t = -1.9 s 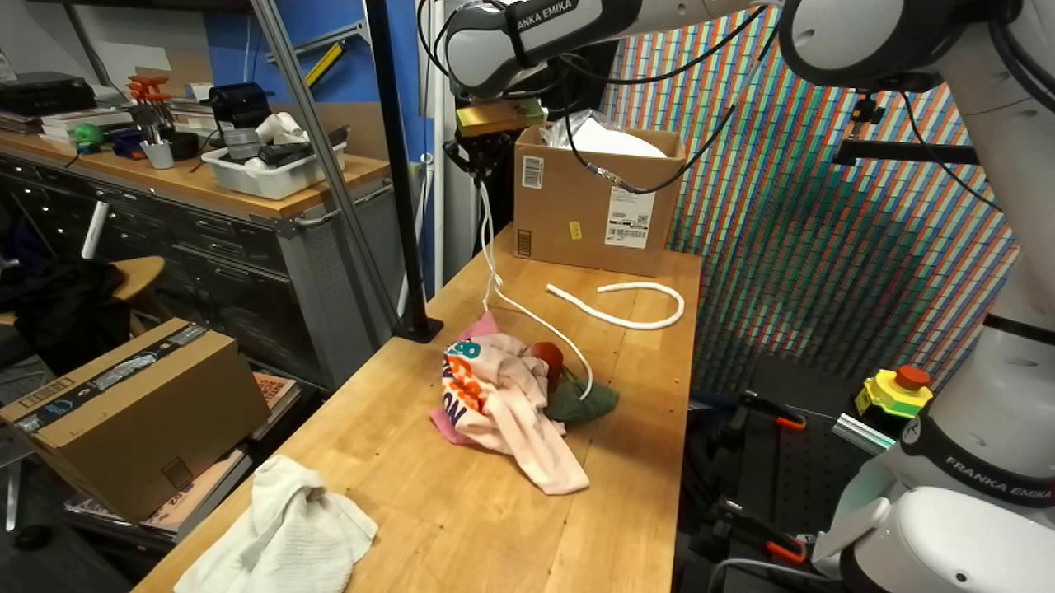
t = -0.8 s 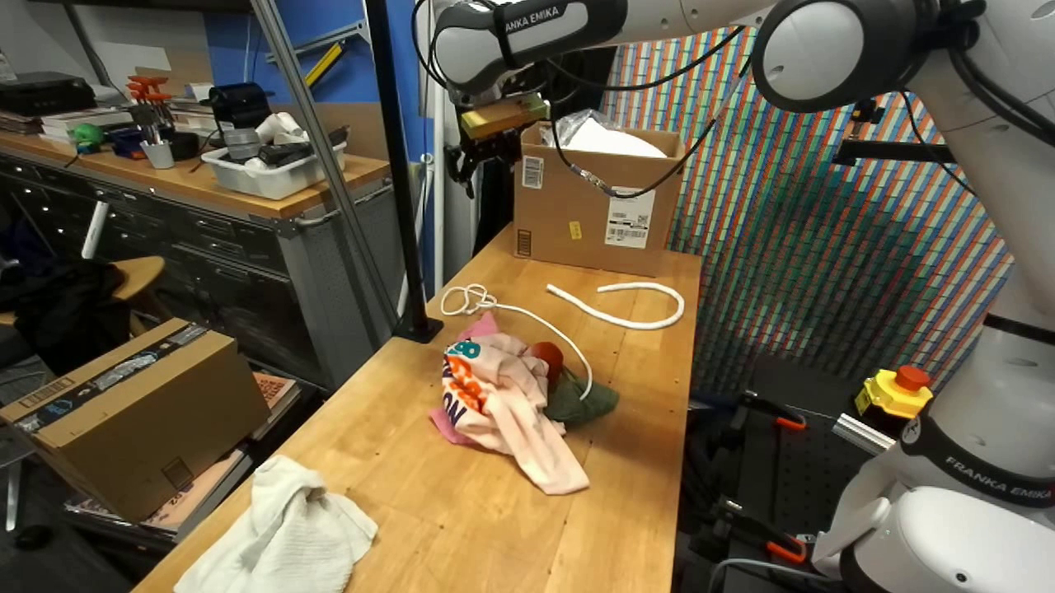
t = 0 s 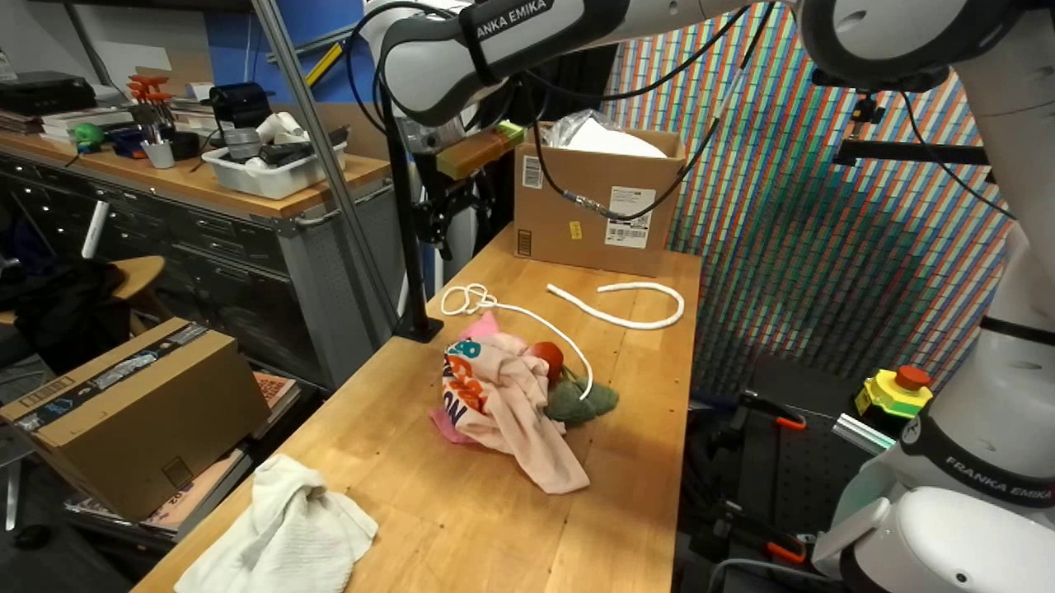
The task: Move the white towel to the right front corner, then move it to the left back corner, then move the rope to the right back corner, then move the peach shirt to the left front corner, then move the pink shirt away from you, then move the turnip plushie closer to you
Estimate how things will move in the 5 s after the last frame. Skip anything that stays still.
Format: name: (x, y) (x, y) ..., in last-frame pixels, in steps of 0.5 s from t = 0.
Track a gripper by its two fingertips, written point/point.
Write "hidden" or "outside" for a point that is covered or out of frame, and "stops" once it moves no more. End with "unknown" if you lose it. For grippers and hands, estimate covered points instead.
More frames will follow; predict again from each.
gripper: (487, 231)/(451, 256) (514, 260)/(482, 290) (546, 278)/(520, 307) (549, 309)/(527, 341) (538, 341)/(516, 376) (529, 352)/(502, 388) (531, 355)/(502, 393) (518, 358)/(487, 396) (510, 350)/(479, 386) (503, 356)/(483, 380) (501, 364)/(498, 368)

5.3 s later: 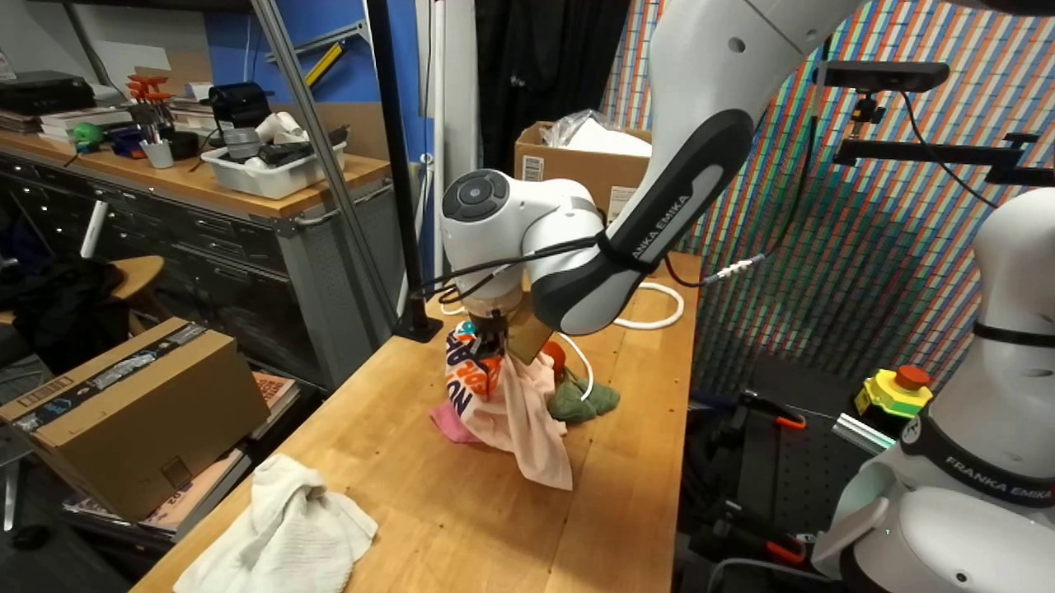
peach printed shirt: (504, 397) (499, 365) (491, 352) (501, 399) (515, 462) (533, 522) (554, 557) (565, 574) stops
gripper: (502, 346)/(499, 351) (490, 296)/(486, 300) (484, 282)/(481, 288) (489, 314)/(488, 321) (497, 373)/(497, 381) (520, 462)/(521, 472) (558, 550)/(558, 560) outside (548, 578)/outside (540, 518)/outside (511, 409)/(497, 471)

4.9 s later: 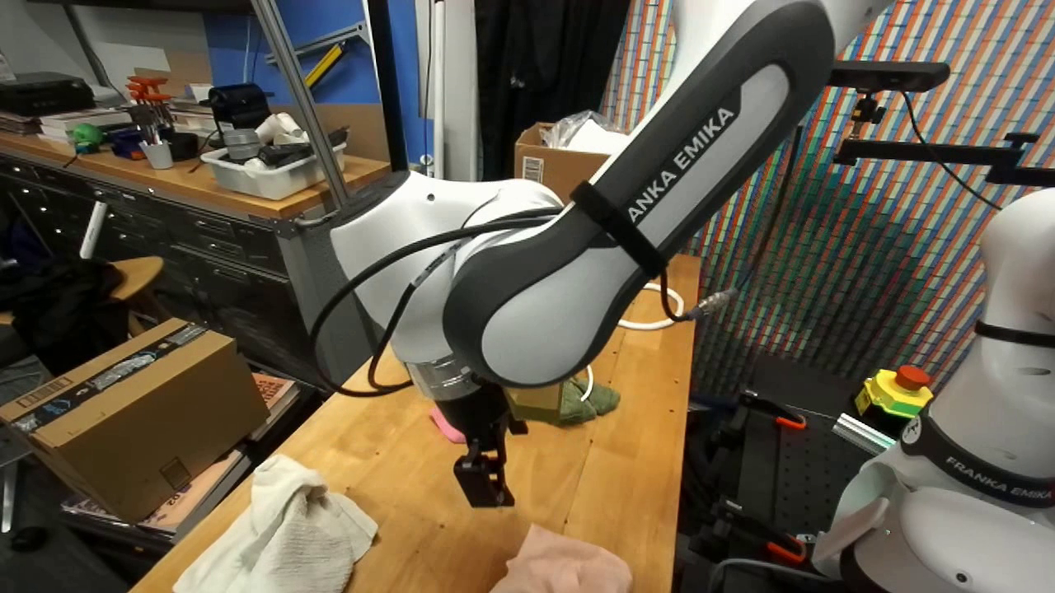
pink shirt: (485, 389) (485, 389) (485, 389) (485, 389) (485, 389) (485, 389) (485, 390) (485, 392) (477, 403) (459, 418) (434, 420)
gripper: (519, 434)/(507, 500) (504, 362)/(484, 414) (514, 333)/(487, 374) (512, 338)/(480, 371) (514, 348)/(482, 377) (503, 348)/(472, 376) (504, 349)/(474, 375) (512, 363)/(484, 390) (502, 374)/(475, 402) (485, 387)/(457, 419) (462, 387)/(429, 417)

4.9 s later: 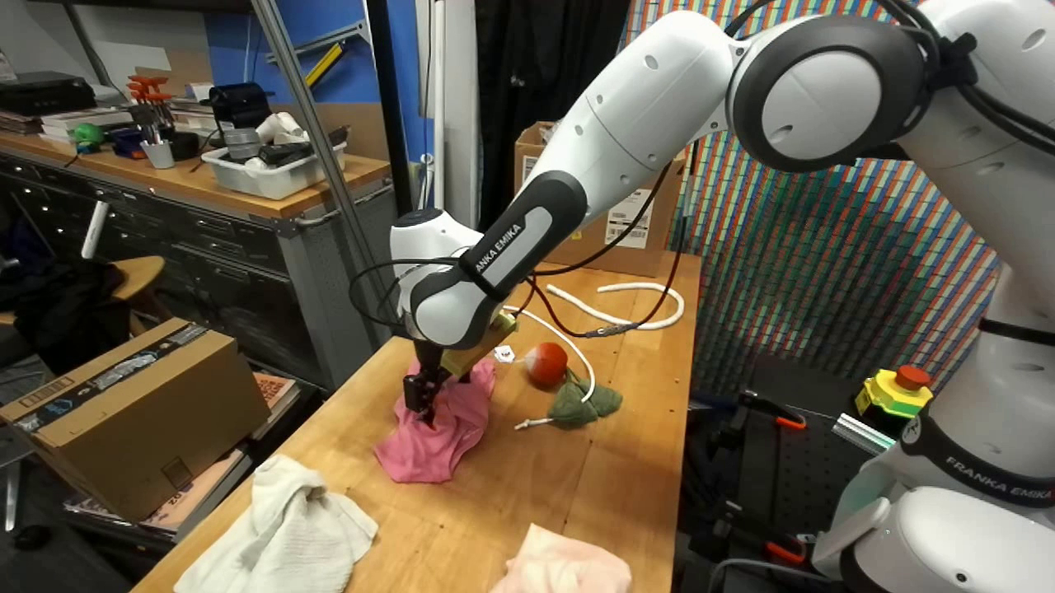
pink shirt: (437, 420) (419, 418) (410, 418) stops
gripper: (465, 387)/(433, 418) (446, 388)/(408, 417) (437, 390)/(397, 419) (429, 377)/(386, 406) (463, 341)/(420, 368) (536, 332)/(496, 357) (573, 347)/(535, 374) (577, 352)/(538, 378) (578, 350)/(541, 374) (564, 346)/(527, 369) (566, 351)/(530, 373)

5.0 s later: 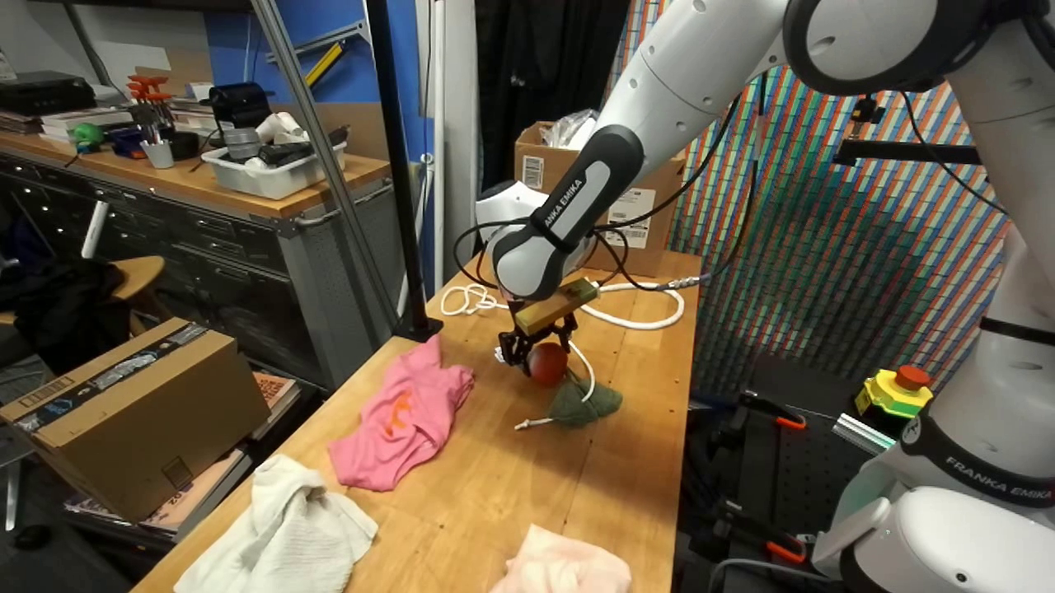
red turnip plushie with green leaves: (567, 385) (571, 385) (568, 382) (548, 358) (523, 327) (522, 302) (547, 304) (581, 336) (615, 368) (644, 398) (656, 423)
gripper: (566, 351)/(530, 373) (559, 361)/(542, 372) (553, 362)/(547, 366) (538, 337)/(532, 340) (510, 302)/(508, 303) (511, 273)/(509, 274) (538, 273)/(536, 274) (572, 293)/(570, 295) (592, 337)/(591, 339) (608, 383)/(608, 386) (624, 424)/(625, 427)

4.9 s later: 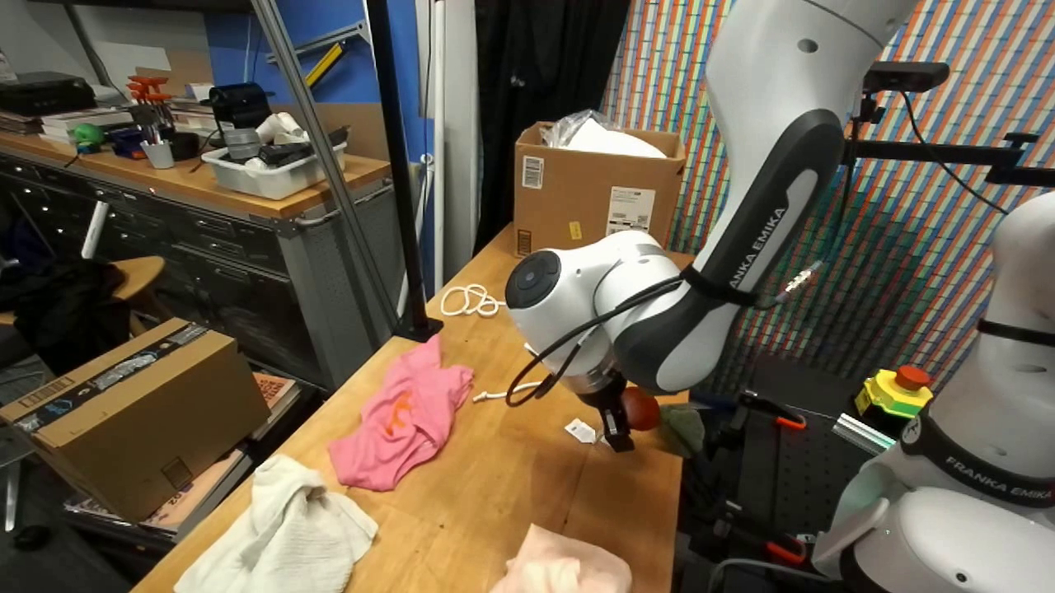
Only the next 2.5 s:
gripper: (623, 416)/(624, 419) (616, 432)/(618, 439) (609, 410)/(616, 448) (591, 391)/(593, 443) (573, 346)/(566, 398) (570, 258)/(564, 303)

